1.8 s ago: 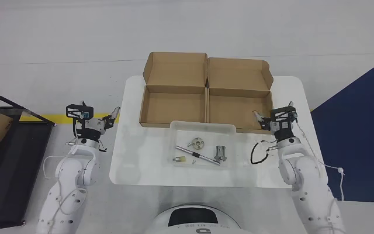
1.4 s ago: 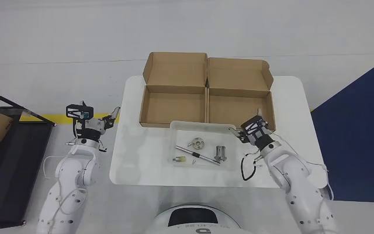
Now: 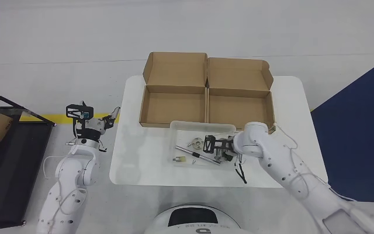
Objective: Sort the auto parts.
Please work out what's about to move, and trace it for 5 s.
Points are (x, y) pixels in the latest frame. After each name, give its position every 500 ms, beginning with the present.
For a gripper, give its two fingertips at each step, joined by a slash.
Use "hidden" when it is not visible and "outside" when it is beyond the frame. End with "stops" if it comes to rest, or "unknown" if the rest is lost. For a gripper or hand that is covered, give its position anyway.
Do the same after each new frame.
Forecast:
metal cylindrical bearing: (220, 153) (220, 153) (217, 151) (213, 147) (226, 113) (227, 103) (230, 95) (236, 90) (233, 94) stops
right gripper: (215, 161)/(221, 139) (217, 163)/(221, 139) (215, 159)/(218, 142) (210, 154)/(214, 140) (224, 122)/(227, 105) (224, 111)/(229, 94) (228, 102)/(231, 87) (234, 96)/(237, 83) (233, 100)/(235, 87) stops

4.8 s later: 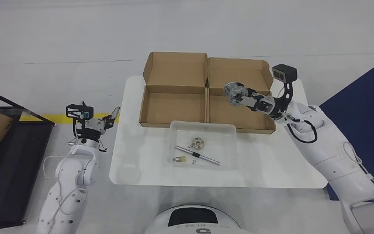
metal cylindrical bearing: (233, 94) (233, 93) (234, 92) (235, 85) (236, 71) (238, 71) (241, 85) (243, 98) (245, 109) (243, 106) (243, 105)
right gripper: (233, 100)/(235, 87) (233, 99)/(235, 86) (233, 98)/(235, 84) (234, 90)/(237, 78) (227, 75)/(243, 66) (228, 75)/(247, 67) (233, 88)/(248, 81) (237, 101)/(250, 95) (239, 109)/(252, 103) (232, 104)/(254, 92) (220, 124)/(236, 105)

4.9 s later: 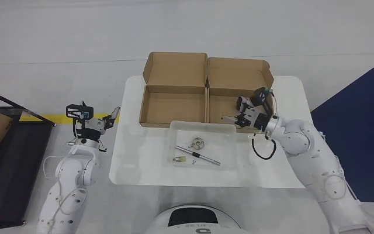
right gripper: (222, 118)/(241, 98) (213, 150)/(219, 132) (203, 148)/(209, 139) (204, 147)/(205, 139) (201, 145)/(201, 139) (197, 144)/(198, 138) (198, 145)/(198, 140) (202, 146)/(203, 140) (194, 149)/(196, 141) (189, 149)/(195, 142) (189, 148)/(196, 141)

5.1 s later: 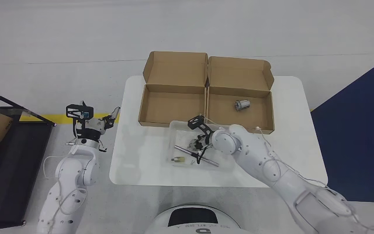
round metal flange: (195, 145) (194, 146) (198, 144) (198, 143) (198, 143) (199, 142) (202, 143) (207, 142) (224, 119) (234, 99) (238, 90)
right gripper: (189, 148)/(196, 141) (193, 146)/(197, 140) (199, 145)/(203, 139) (194, 147)/(199, 140) (193, 146)/(198, 140) (193, 144)/(200, 139) (198, 143)/(203, 138) (202, 141)/(207, 136) (220, 117)/(225, 112) (232, 95)/(237, 91) (235, 87)/(241, 83)

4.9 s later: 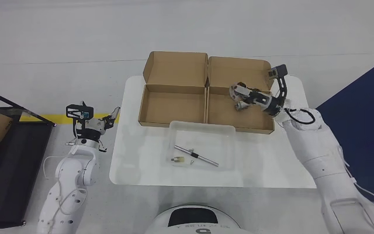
round metal flange: (236, 92) (248, 79) (257, 68) (261, 62) (260, 64) (252, 74) (234, 96) (228, 106) (231, 110) (233, 112) (234, 112)
right gripper: (233, 89)/(238, 85) (243, 78)/(249, 73) (253, 67)/(259, 61) (258, 60)/(264, 56) (258, 61)/(264, 58) (251, 72)/(257, 69) (234, 96)/(239, 91) (226, 106)/(232, 102) (221, 106)/(238, 97) (226, 109)/(245, 95) (229, 116)/(248, 98)

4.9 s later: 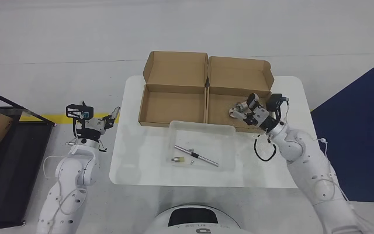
right gripper: (231, 113)/(251, 95) (218, 129)/(234, 111) (204, 144)/(216, 126) (191, 159)/(198, 142) (192, 158)/(197, 142) (193, 159)/(197, 144) (193, 161)/(197, 147) (193, 159)/(197, 148) (194, 156)/(197, 147) (194, 152)/(197, 144) (194, 155)/(197, 145)

